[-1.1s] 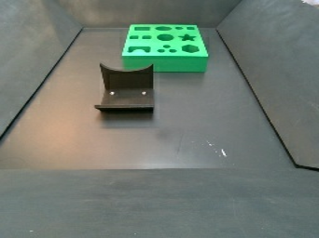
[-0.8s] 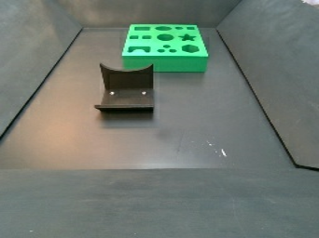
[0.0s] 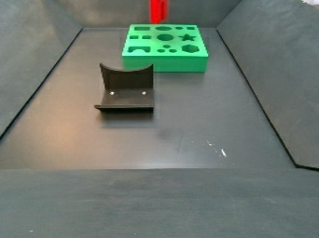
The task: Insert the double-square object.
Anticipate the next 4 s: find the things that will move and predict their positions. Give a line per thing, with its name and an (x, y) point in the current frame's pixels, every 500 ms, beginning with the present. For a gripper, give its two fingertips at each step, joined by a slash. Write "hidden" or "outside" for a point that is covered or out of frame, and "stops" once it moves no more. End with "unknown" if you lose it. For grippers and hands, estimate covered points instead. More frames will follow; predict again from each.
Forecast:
red double-square peg: (159, 6) (152, 7) (146, 5) (141, 4) (136, 7) (137, 12) (141, 19) (141, 23) (141, 28)
robot gripper: outside outside outside outside outside (129, 7)/(130, 4) (132, 16)/(133, 13) (133, 22)/(134, 19) (133, 28)/(134, 24)

